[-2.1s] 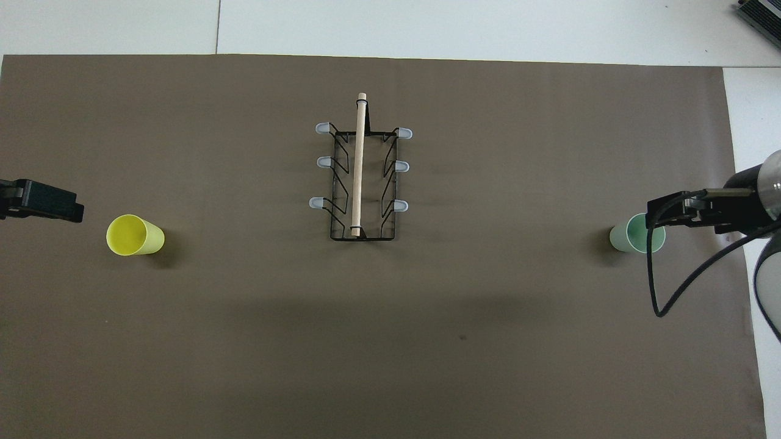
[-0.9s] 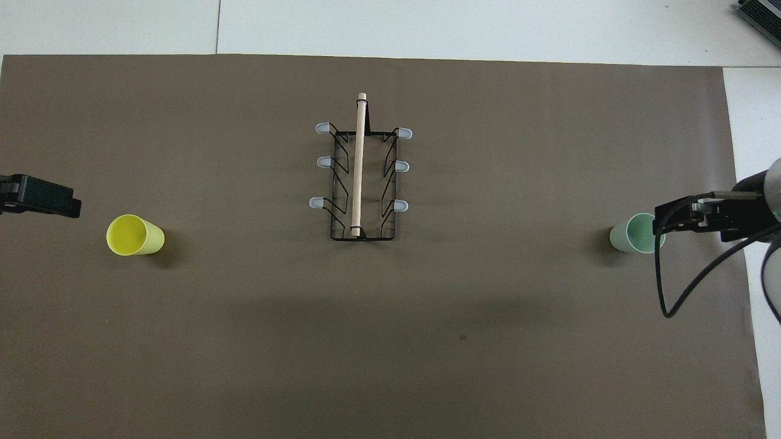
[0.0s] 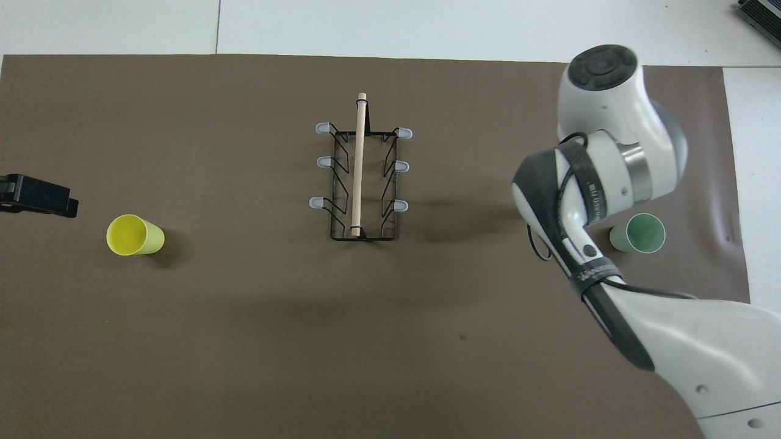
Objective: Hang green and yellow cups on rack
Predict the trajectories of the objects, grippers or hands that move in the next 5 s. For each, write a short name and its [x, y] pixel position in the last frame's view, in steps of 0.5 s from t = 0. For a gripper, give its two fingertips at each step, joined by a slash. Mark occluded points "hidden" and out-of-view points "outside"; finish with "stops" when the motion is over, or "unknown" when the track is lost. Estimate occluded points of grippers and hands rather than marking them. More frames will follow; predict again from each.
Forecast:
pale green cup: [638, 234] [638, 234] [638, 234] [638, 234] [638, 234] [638, 234] [638, 234] [642, 235] [638, 228] [631, 216] hidden
robot's left gripper: [68, 208]/outside [71, 208]/outside [73, 207]/[2, 205] [85, 174]/[18, 173] [105, 131]/[43, 132] [102, 123]/[51, 134] [85, 143]/[40, 163] [74, 162]/[38, 196] [77, 180]/[60, 224] [76, 184]/[71, 231] [70, 195]/[77, 239]
robot's right gripper: [611, 180]/[564, 200] [606, 205]/[589, 246] [593, 219]/[599, 262] [612, 214]/[622, 257] [618, 211]/[630, 253] [624, 214]/[636, 256] [633, 215]/[644, 256] [637, 220]/[645, 250] [625, 207]/[630, 238] [624, 194]/[614, 227] [606, 178]/[586, 211]

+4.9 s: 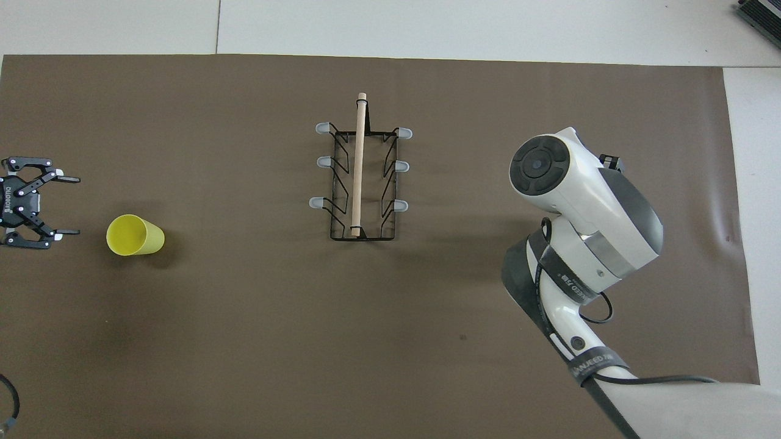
yellow cup: [134, 235] [134, 235] [134, 235] [134, 235] [134, 235] [134, 235] [134, 235] [139, 232] [140, 230] [132, 215] [114, 203]
pale green cup: hidden [581, 184] [566, 165] [509, 140] [488, 152] [447, 181] [408, 190] [399, 192] [399, 193] [393, 199] [392, 207]
robot's left gripper: [75, 188]/[80, 234] [63, 211]/[77, 252] [64, 215]/[82, 254] [74, 226]/[93, 263] [87, 228]/[109, 264] [105, 226]/[129, 260] [131, 220]/[154, 254] [144, 213]/[168, 247] [145, 210]/[169, 244] [144, 202]/[162, 226] [120, 185]/[139, 213]
robot's right gripper: [610, 184]/[593, 217] [597, 168]/[570, 199] [566, 148]/[534, 176] [517, 127]/[485, 147] [494, 135]/[464, 160] [453, 162]/[425, 190] [410, 172]/[385, 198] [404, 175]/[380, 202] [400, 180]/[377, 207] [396, 184]/[375, 211] [406, 180]/[376, 217]

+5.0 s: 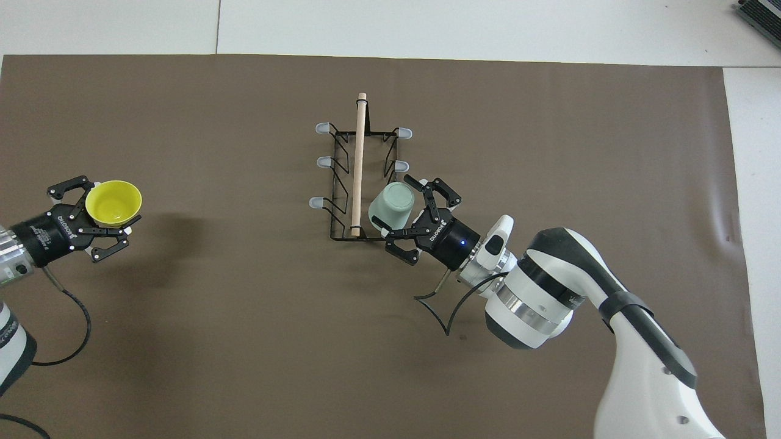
yellow cup: [113, 202] [115, 195] [156, 192] [183, 178] [216, 162] [256, 165] [271, 171] [278, 177] [302, 193] [306, 202] [313, 200]
robot's left gripper: [120, 185]/[139, 213] [116, 167]/[128, 202] [166, 165]/[160, 199] [198, 139]/[184, 171] [231, 137]/[205, 160] [271, 144]/[241, 164] [284, 150]/[254, 169] [296, 156]/[267, 175] [313, 169]/[285, 187] [316, 179]/[289, 197] [325, 172]/[287, 197]
robot's right gripper: [406, 180]/[376, 217] [447, 158]/[409, 195] [532, 128]/[489, 171] [603, 109]/[563, 158] [669, 123]/[645, 176] [681, 135]/[658, 189] [661, 167]/[617, 206] [702, 192]/[641, 213] [744, 228]/[677, 231] [756, 236]/[688, 231] [751, 233]/[683, 230]

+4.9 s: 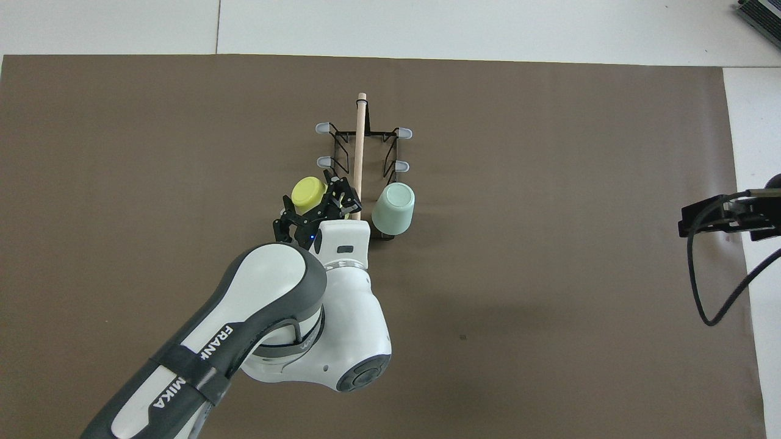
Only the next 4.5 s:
robot's left gripper: [323, 173]/[288, 196] [323, 165]/[281, 192] [293, 147]/[244, 168] [254, 144]/[199, 156] [200, 158]/[141, 158] [113, 184]/[50, 174] [92, 205]/[26, 193] [95, 215]/[30, 203] stops

